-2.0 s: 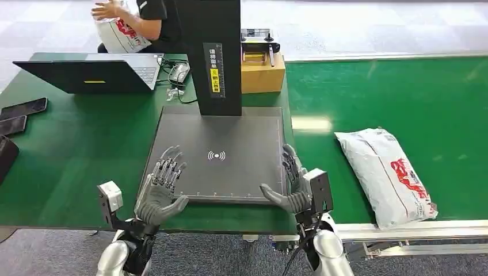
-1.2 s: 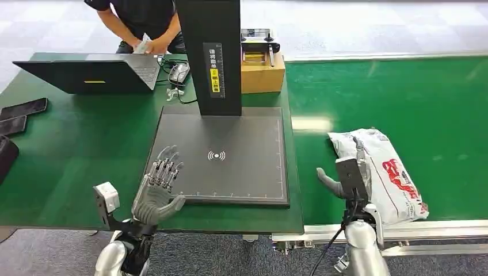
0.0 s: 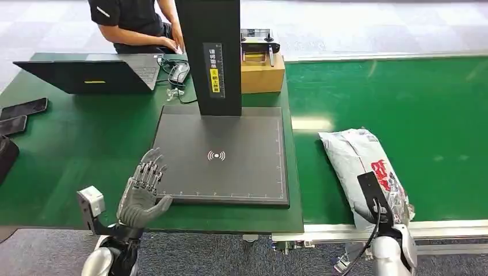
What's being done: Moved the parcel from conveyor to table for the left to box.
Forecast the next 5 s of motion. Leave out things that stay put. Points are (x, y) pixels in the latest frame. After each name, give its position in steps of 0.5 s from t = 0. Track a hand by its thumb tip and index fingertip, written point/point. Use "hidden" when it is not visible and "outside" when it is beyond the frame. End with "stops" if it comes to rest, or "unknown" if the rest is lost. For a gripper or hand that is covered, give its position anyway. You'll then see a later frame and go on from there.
white plastic parcel with red print: (365, 177) (357, 175) (347, 171) (344, 169) (361, 138) (315, 124) (282, 128) (257, 135) (236, 143) (228, 152) (226, 155)
left robot hand: (170, 197)/(159, 149) (169, 200)/(157, 152) (168, 199)/(155, 152) (167, 201)/(155, 154) (166, 203)/(154, 154) (165, 201)/(153, 152) (167, 200)/(154, 149) (169, 199)/(157, 147) (173, 196)/(162, 144) (178, 193)/(167, 141) (181, 190)/(172, 139)
right robot hand: (355, 207)/(390, 175) (356, 206)/(385, 181) (356, 203)/(376, 187) (353, 202)/(372, 189) (374, 183)/(394, 172) (345, 169)/(362, 155) (317, 164)/(331, 147) (294, 159)/(304, 140) (275, 161)/(282, 135) (263, 169)/(272, 128) (250, 174)/(266, 123)
human hand on the left: (175, 42)/(178, 51) (151, 49)/(154, 54) (123, 52)/(120, 57) (120, 53)/(116, 58) outside outside outside outside outside outside outside
human hand on the right: (177, 43)/(181, 52) (164, 49)/(167, 55) (158, 52)/(157, 57) (153, 53)/(152, 58) outside outside outside outside outside outside outside

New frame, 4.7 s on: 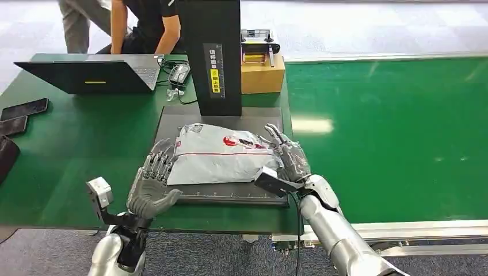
white plastic parcel with red print: (225, 156) (227, 155) (229, 155) (229, 155) (229, 155) (229, 155) (229, 155) (229, 155) (228, 154) (224, 151) (210, 147)
left robot hand: (180, 191)/(169, 140) (181, 190)/(174, 139) (181, 193)/(173, 142) (181, 194)/(173, 145) (182, 195)/(174, 146) (195, 198)/(186, 146) (208, 184)/(202, 134) (216, 169)/(213, 125) (210, 167)/(203, 138) (202, 162)/(200, 142) (188, 161)/(182, 144)
right robot hand: (258, 172)/(268, 125) (246, 175)/(265, 121) (253, 178)/(282, 126) (266, 187)/(298, 138) (272, 192)/(305, 144) (270, 195)/(302, 147) (265, 198)/(294, 149) (263, 199)/(292, 150) (278, 194)/(314, 151) (291, 195)/(328, 156) (291, 196)/(329, 157)

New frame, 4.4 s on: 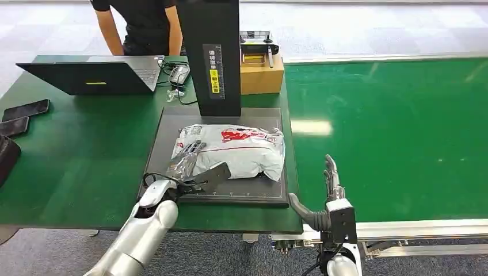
white plastic parcel with red print: (226, 152) (213, 148) (199, 144) (177, 140) (118, 137) (60, 134) (67, 153) (79, 168) stops
left robot hand: (204, 162)/(204, 142) (191, 161)/(186, 143) (177, 160)/(168, 145) (154, 159)/(141, 148) (96, 163)/(78, 156) (37, 166)/(15, 164) (40, 169)/(12, 162) (63, 150)/(0, 149) (92, 146)/(25, 120) (164, 168)/(138, 122) (188, 180)/(169, 131)
right robot hand: (291, 195)/(328, 156) (291, 196)/(329, 157) (292, 197)/(330, 158) (293, 198)/(331, 159) (294, 198)/(332, 160) (295, 199)/(334, 162) (295, 199)/(333, 162) (294, 198)/(332, 160) (293, 191)/(332, 152) (278, 188)/(312, 144) (272, 188)/(305, 144)
human hand on the left: outside outside outside (181, 40)/(185, 47) outside outside outside outside outside outside (140, 47)/(133, 57)

